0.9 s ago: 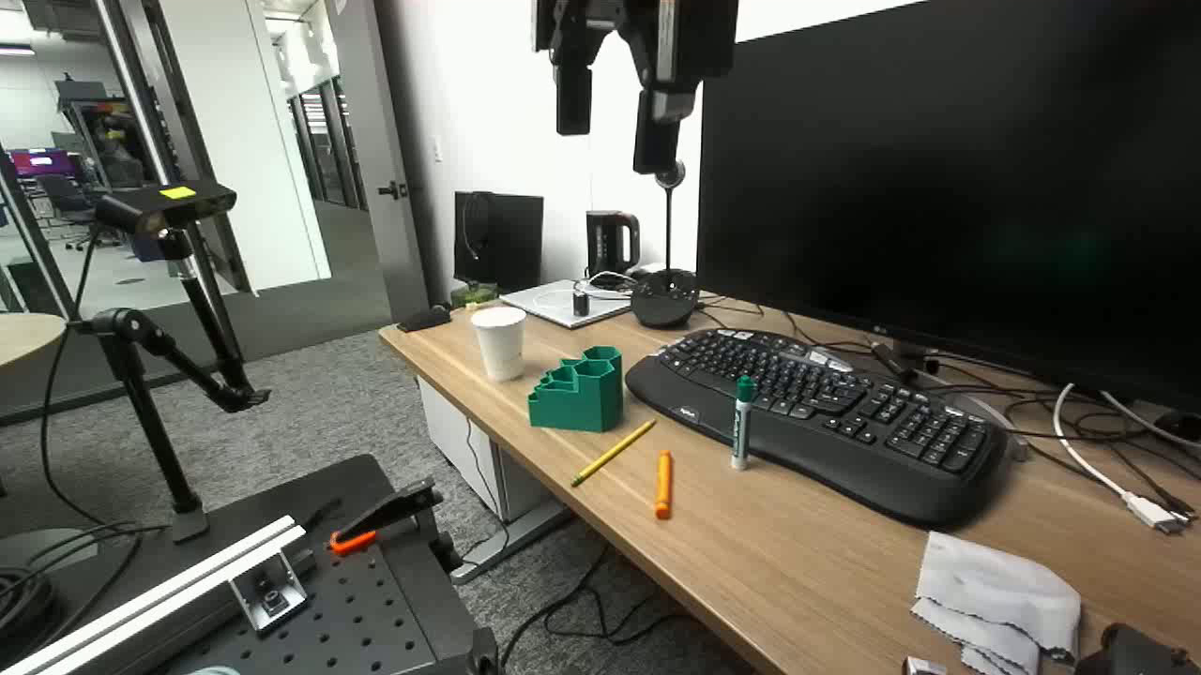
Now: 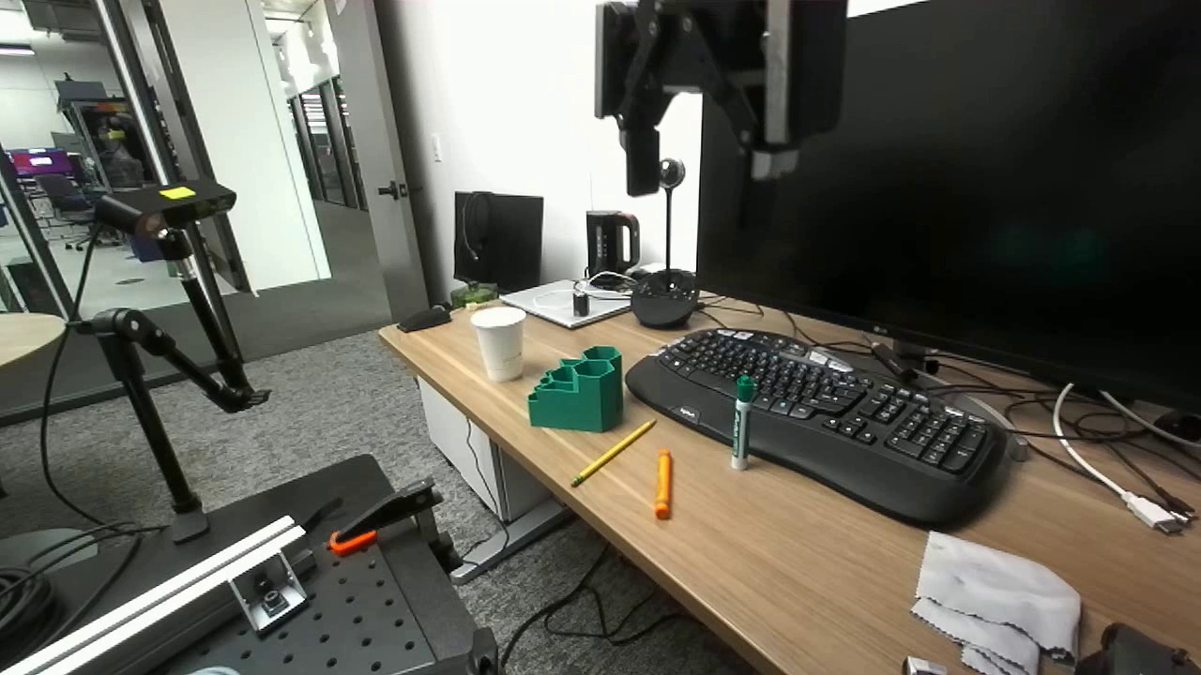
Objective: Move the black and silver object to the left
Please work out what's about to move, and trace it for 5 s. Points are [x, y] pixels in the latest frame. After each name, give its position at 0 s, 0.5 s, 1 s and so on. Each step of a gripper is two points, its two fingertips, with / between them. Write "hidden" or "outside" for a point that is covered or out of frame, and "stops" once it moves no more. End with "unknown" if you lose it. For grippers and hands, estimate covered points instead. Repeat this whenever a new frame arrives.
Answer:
black and silver toy car: [921, 673] [921, 673] [921, 673] [921, 673] [924, 673] [925, 669] [824, 557] [726, 477] [704, 516] [728, 531] [730, 533]
robot gripper: [642, 193]/[754, 227] [799, 408]/[946, 476] [844, 547]/[996, 618] [861, 638]/[1015, 673] [880, 673]/[990, 673] [896, 673]/[964, 673] [806, 554]/[853, 565] [712, 474]/[746, 486] [691, 512]/[723, 523] [713, 525]/[752, 537] [715, 495]/[803, 527]

